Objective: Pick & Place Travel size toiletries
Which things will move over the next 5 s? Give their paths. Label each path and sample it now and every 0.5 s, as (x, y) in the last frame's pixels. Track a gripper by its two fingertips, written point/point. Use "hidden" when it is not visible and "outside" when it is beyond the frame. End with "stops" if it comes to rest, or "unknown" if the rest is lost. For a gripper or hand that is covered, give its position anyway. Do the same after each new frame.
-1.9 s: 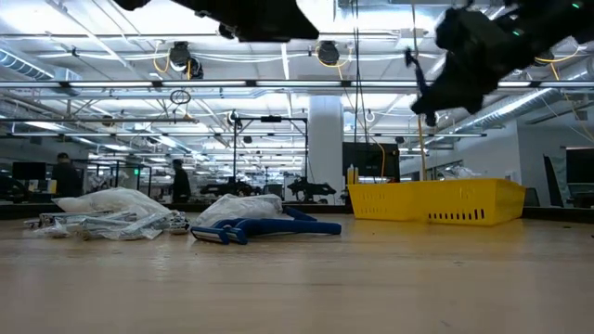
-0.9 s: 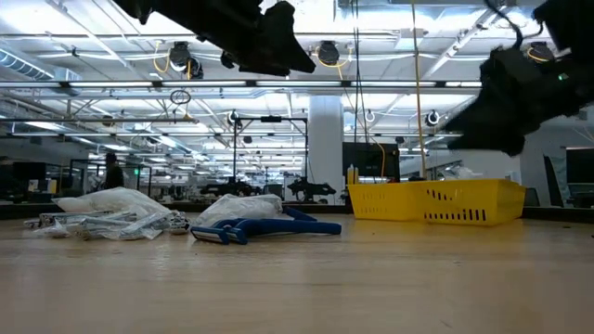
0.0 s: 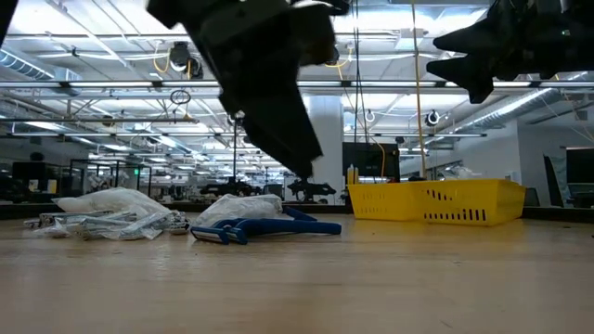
blue disposable razor: (283, 228) (297, 230) (298, 230) (308, 212) (355, 101) (367, 58) (373, 43) (381, 46) (395, 56) (429, 94) (463, 133)
blue disposable razor: (247, 228) (242, 228) (219, 228) (224, 227) stops
blue disposable razor: (271, 220) (267, 221) (255, 220) stops
robot's left gripper: (310, 177)/(313, 160) (276, 244)/(286, 243) (246, 248)/(245, 256) (304, 208)/(304, 210) (362, 111)/(362, 110) (370, 47)/(370, 45) (378, 58)/(379, 56) (389, 47)/(390, 45) (385, 61)/(391, 50) (370, 78)/(389, 72) (334, 113)/(351, 115)
robot's right gripper: (434, 43)/(426, 65) (434, 43)/(426, 65) (434, 44)/(426, 65) (433, 52)/(426, 72) (432, 73)/(427, 91) (411, 44)/(405, 63) (387, 14)/(378, 38) (380, 22)/(376, 34) (376, 37)/(375, 40) (395, 67)/(395, 69) (449, 125)/(449, 126)

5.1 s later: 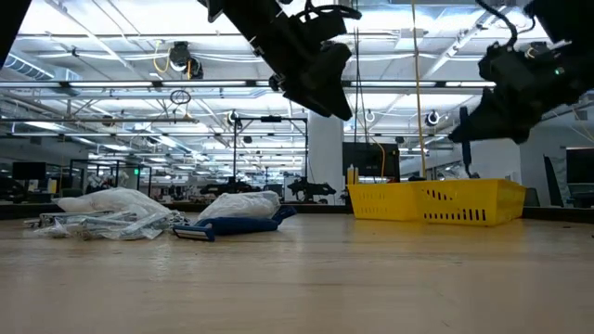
blue disposable razor: (466, 146) (469, 174) (479, 192) stops
blue disposable razor: (226, 227) (226, 227) (226, 227) (226, 227) (242, 229) (257, 231) (290, 230) (331, 190) (382, 94) (375, 41) (377, 47)
blue disposable razor: (252, 220) (252, 220) (252, 220) (252, 220) (269, 222) (274, 224) (269, 225) (264, 225) stops
robot's left gripper: (333, 115)/(349, 117) (330, 118)/(345, 121) (313, 129)/(326, 133) (237, 206)/(247, 205) (220, 220)/(232, 208) (241, 248)/(251, 244) (248, 261)/(254, 263) (281, 231)/(281, 231) (367, 107)/(367, 106) (369, 53)/(369, 52) (368, 61)/(368, 61)
robot's right gripper: (452, 137)/(453, 138) (445, 134)/(450, 146) (433, 49)/(434, 74) (432, 55)/(434, 80) (433, 51)/(433, 78) (433, 51)/(432, 78) (433, 54)/(432, 80) (433, 57)/(433, 85) (430, 71)/(429, 96) (410, 48)/(406, 75) (386, 25)/(377, 57)

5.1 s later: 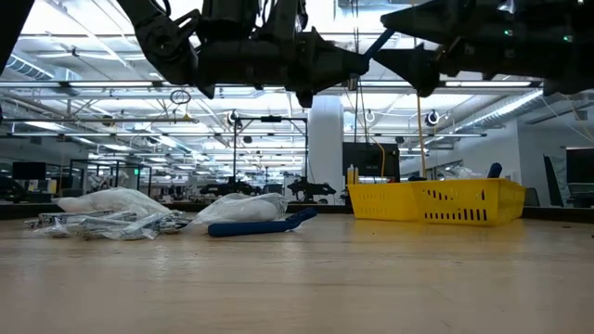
blue disposable razor: (377, 47) (377, 47) (374, 73) (408, 104) (464, 151) (461, 174) (433, 190) stops
blue disposable razor: (262, 225) (262, 225) (262, 225) (262, 225) (262, 225) (262, 225) (262, 225) (261, 225) (252, 224) stops
white plastic-wrapped packet: (238, 212) (238, 212) (238, 212) (238, 212) (238, 212) (238, 212) (238, 212) (237, 211) (231, 211) (221, 212) (201, 211)
robot's left gripper: (368, 63)/(368, 62) (368, 64)/(369, 62) (362, 77)/(365, 69) (312, 73)/(321, 59) (295, 152)/(306, 148) (299, 150)/(311, 145) (299, 154)/(310, 143) (278, 206)/(285, 188) (245, 213)/(252, 205) (225, 213)/(235, 222) (217, 185)/(236, 188)
robot's right gripper: (380, 23)/(372, 55) (369, 33)/(366, 46) (364, 57)/(364, 59) (400, 95)/(400, 97) (455, 144)/(457, 146) (451, 148)/(457, 155) (422, 70)/(429, 87) (419, 50)/(421, 72) (418, 51)/(418, 74) stops

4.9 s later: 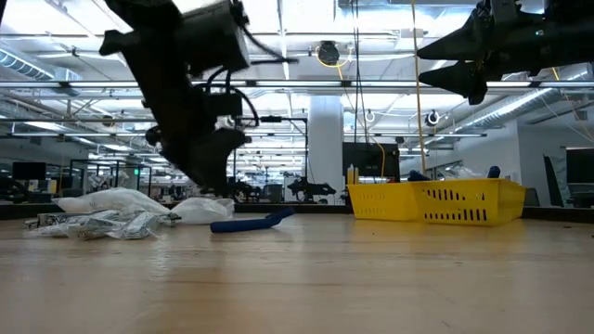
blue disposable razor: (252, 223) (252, 223) (283, 171) (314, 120) (341, 68) (351, 50) (353, 63) (354, 83) (378, 92) (431, 111) (460, 151)
robot's left gripper: (210, 186)/(227, 193) (226, 223)/(246, 222) (222, 244)/(239, 245) (281, 187)/(281, 187) (352, 48)/(352, 48) (355, 43)/(355, 42) (358, 46)/(358, 45) (360, 40)/(361, 37) (344, 44)/(356, 27) (299, 101)/(316, 97) (293, 113)/(311, 108)
robot's right gripper: (418, 55)/(418, 77) (418, 55)/(418, 77) (418, 55)/(418, 77) (418, 57)/(418, 78) (400, 47)/(395, 72) (378, 28)/(373, 56) (354, 30)/(352, 52) (351, 49)/(351, 52) (368, 79)/(369, 80) (435, 97)/(436, 98) (455, 145)/(457, 146)

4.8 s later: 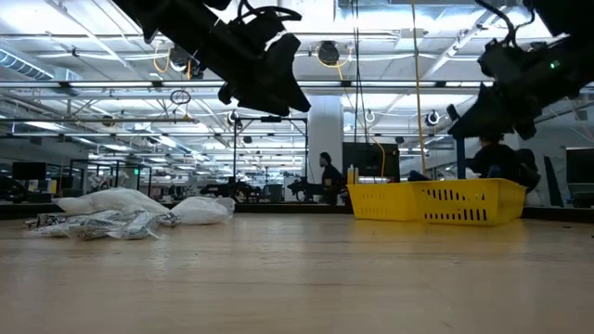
blue disposable razor: (459, 146) (462, 160) (454, 135) hidden hidden hidden hidden hidden hidden hidden hidden
white plastic-wrapped packet: (201, 211) (201, 211) (201, 211) (201, 211) (201, 211) (201, 211) (201, 211) (216, 211) (224, 212) stops
robot's left gripper: (293, 113)/(310, 108) (293, 113)/(311, 107) (290, 117)/(308, 111) (287, 121)/(306, 116) (225, 155)/(240, 155) (114, 161)/(141, 170) (111, 194)/(139, 203) (189, 204)/(214, 201) (221, 185)/(242, 180) (127, 184)/(151, 194) (98, 199)/(123, 210)
robot's right gripper: (452, 132)/(453, 133) (456, 149)/(459, 153) (447, 125)/(454, 139) (466, 145)/(472, 159) (446, 85)/(444, 105) (445, 80)/(441, 98) (443, 75)/(439, 95) (443, 75)/(439, 95) (443, 78)/(439, 97) stops

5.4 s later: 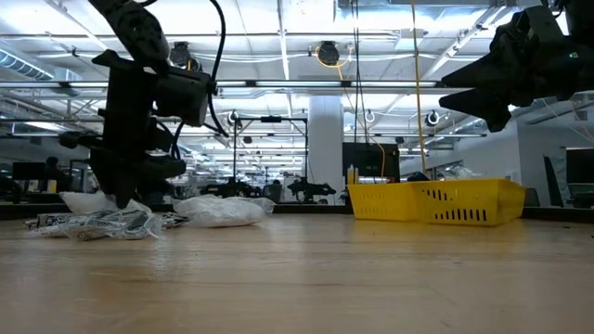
white plastic-wrapped packet: (105, 206) (164, 183) (260, 123) (331, 94) (371, 124) (397, 118) (410, 102) (412, 105) (413, 107) (417, 137) (420, 167)
robot's left gripper: (109, 204)/(115, 207) (164, 192)/(164, 192) (295, 103)/(295, 103) (339, 74)/(339, 74) (384, 114)/(384, 114) (392, 106)/(392, 106) (415, 89)/(415, 89) (422, 85)/(422, 84) (429, 38)/(446, 21) (392, 86)/(417, 68) (388, 89)/(412, 74)
robot's right gripper: (444, 81)/(440, 101) (444, 82)/(440, 101) (444, 82)/(440, 101) (443, 82)/(440, 101) (443, 80)/(439, 98) (443, 65)/(438, 85) (433, 70)/(433, 88) (426, 90)/(426, 91) (429, 91)/(429, 91) (440, 134)/(440, 134) (428, 153)/(432, 154)

